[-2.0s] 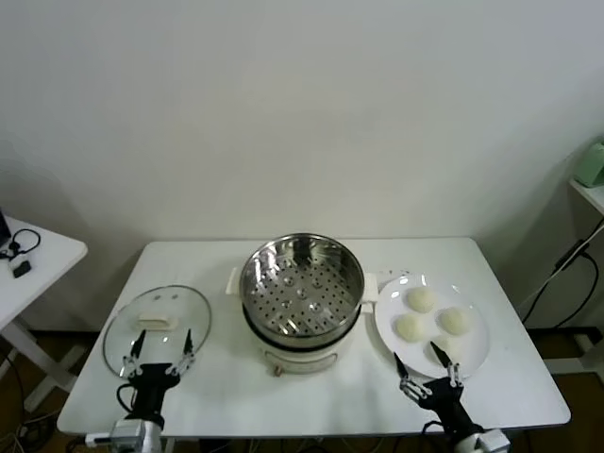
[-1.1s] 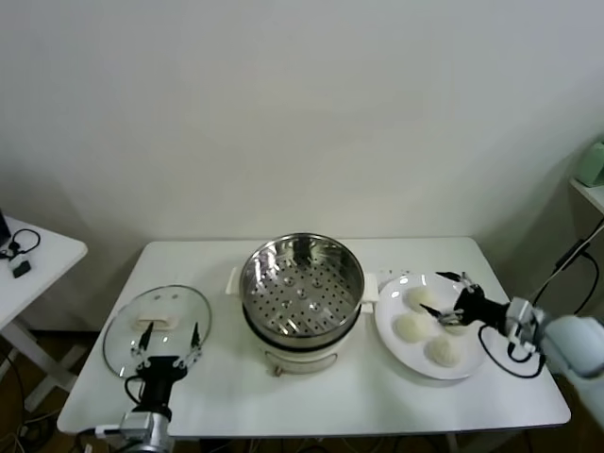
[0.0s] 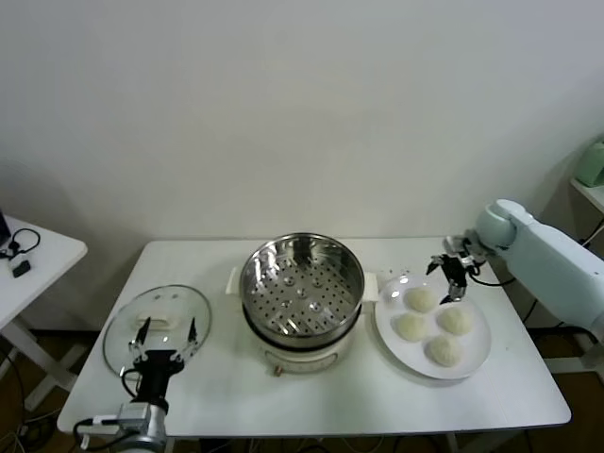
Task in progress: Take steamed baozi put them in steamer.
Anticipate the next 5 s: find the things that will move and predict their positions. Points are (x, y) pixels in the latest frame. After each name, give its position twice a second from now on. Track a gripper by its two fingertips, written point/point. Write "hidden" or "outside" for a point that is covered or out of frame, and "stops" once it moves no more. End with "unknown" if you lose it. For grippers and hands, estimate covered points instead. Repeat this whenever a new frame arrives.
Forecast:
white baozi: (421, 300) (421, 300) (421, 300) (420, 299) (399, 274) (372, 241) (331, 239) (308, 257) (308, 267) stops
robot's left gripper: (148, 321)/(190, 321) (148, 320)/(190, 320) (148, 322)/(190, 321) (146, 323)/(189, 323) (145, 324)/(187, 323) (145, 324)/(188, 324) (145, 326)/(188, 326) (143, 330)/(186, 331) stops
robot's right gripper: (425, 277)/(437, 307) (420, 284)/(433, 313) (416, 286)/(429, 314) (416, 288)/(426, 311) (408, 261)/(424, 282) (364, 222)/(388, 238) (309, 239)/(337, 247) (294, 258)/(321, 264) (296, 268)/(323, 273) (293, 263)/(327, 268) (321, 240)/(355, 254)

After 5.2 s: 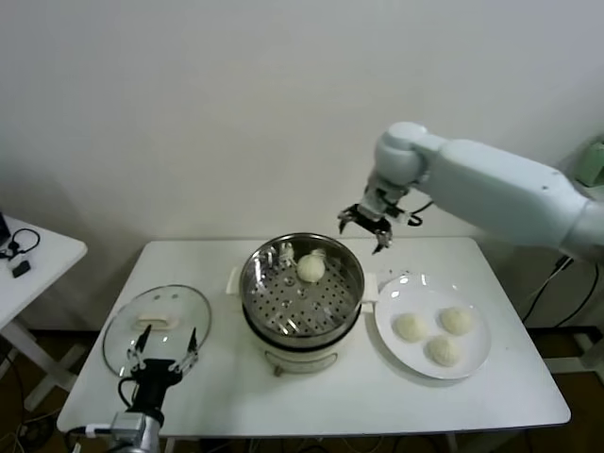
white baozi: (411, 327) (411, 327) (411, 327) (411, 327) (409, 327) (405, 292) (379, 250) (320, 244) (289, 261) (284, 276) (278, 290)
robot's right gripper: (350, 237)/(380, 261) (399, 269)/(415, 301) (410, 304)/(420, 337) (405, 314)/(414, 345) (405, 317)/(411, 343) (403, 292)/(408, 318) (377, 233)/(381, 258) (309, 233)/(312, 259) (278, 269)/(283, 294) (270, 283)/(275, 308) (273, 282)/(280, 310)

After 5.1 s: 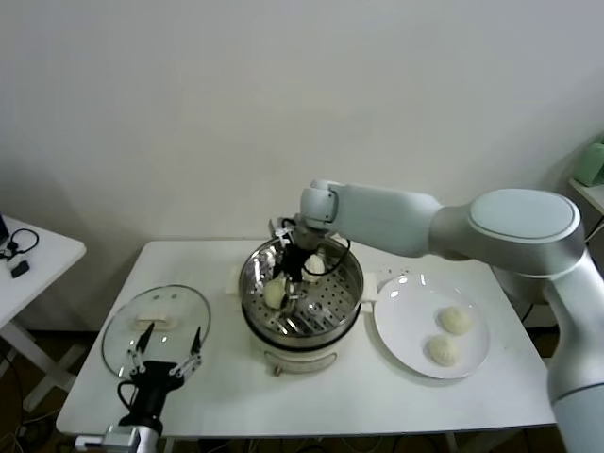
white baozi: (444, 350) (444, 350) (444, 350) (444, 350) (444, 350) (444, 350) (443, 348) (436, 318) (408, 266) (355, 251) (329, 290)
robot's left gripper: (151, 327)/(195, 330) (150, 324)/(195, 327) (138, 319)/(183, 319) (128, 321)/(173, 319) (126, 325)/(171, 323) (124, 329)/(169, 326) (124, 330)/(169, 327) (122, 331)/(167, 328) (122, 336)/(167, 332) (124, 340)/(169, 335) (120, 344)/(166, 339)
robot's right gripper: (273, 280)/(280, 310) (291, 262)/(303, 292) (368, 250)/(383, 281) (434, 288)/(450, 321) (441, 324)/(458, 357) (434, 337)/(451, 370) (437, 339)/(450, 366) (428, 315)/(444, 341) (397, 249)/(425, 268) (339, 252)/(372, 258) (304, 298)/(337, 296)

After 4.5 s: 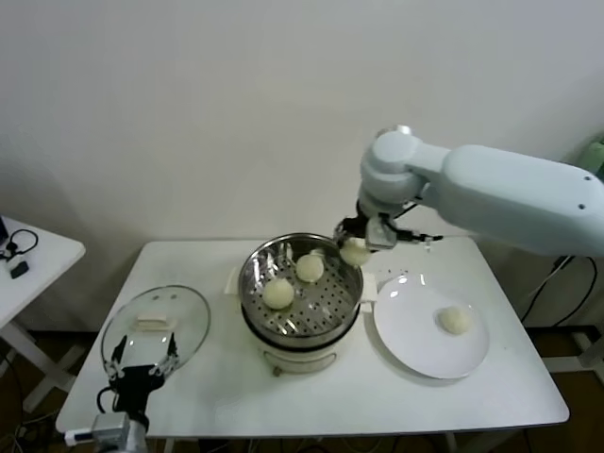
white baozi: (355, 251) (329, 290) (311, 317) stops
robot's left gripper: (124, 340)/(169, 335) (120, 344)/(166, 339) (120, 347)/(165, 342) (121, 350)/(166, 345) (121, 351)/(166, 346) (122, 349)/(167, 344) (126, 337)/(170, 333) (144, 328)/(187, 328) (144, 331)/(187, 332) stops
robot's right gripper: (339, 252)/(372, 258) (304, 298)/(337, 296) (294, 323)/(326, 318) (291, 331)/(323, 325) (289, 329)/(327, 321) (297, 306)/(336, 301) (357, 264)/(388, 290) (431, 277)/(451, 309) (454, 301)/(470, 332) (451, 307)/(466, 338) (446, 307)/(460, 337)

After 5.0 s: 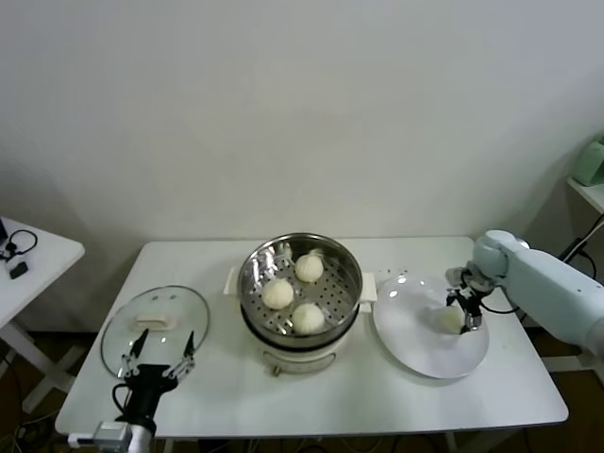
white baozi: (452, 319) (450, 314) (411, 290) (372, 266) (340, 263) (330, 284) (333, 292) stops
robot's left gripper: (145, 333)/(189, 334) (145, 333)/(188, 334) (148, 330)/(192, 331) (155, 329)/(199, 331) (156, 325)/(201, 327) (156, 329)/(200, 330) (158, 328)/(202, 330) (158, 329)/(202, 331) (160, 328)/(204, 329) (152, 319)/(196, 320) (155, 304)/(200, 306)
robot's right gripper: (446, 307)/(460, 337) (448, 308)/(458, 331) (419, 275)/(424, 298) (379, 245)/(384, 269) (337, 255)/(342, 279) (328, 280)/(333, 303) (333, 285)/(338, 308) (330, 281)/(336, 311) (323, 271)/(329, 301) (325, 244)/(326, 276) (348, 223)/(339, 256)

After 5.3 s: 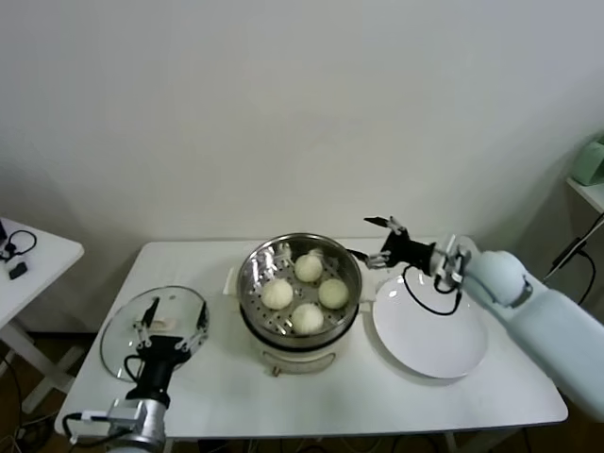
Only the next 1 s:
robot's left gripper: (156, 302)/(201, 305) (151, 306)/(196, 309) (144, 313)/(188, 315)
robot's right gripper: (363, 220)/(346, 251) (396, 233)/(367, 255) (423, 276)/(388, 289)

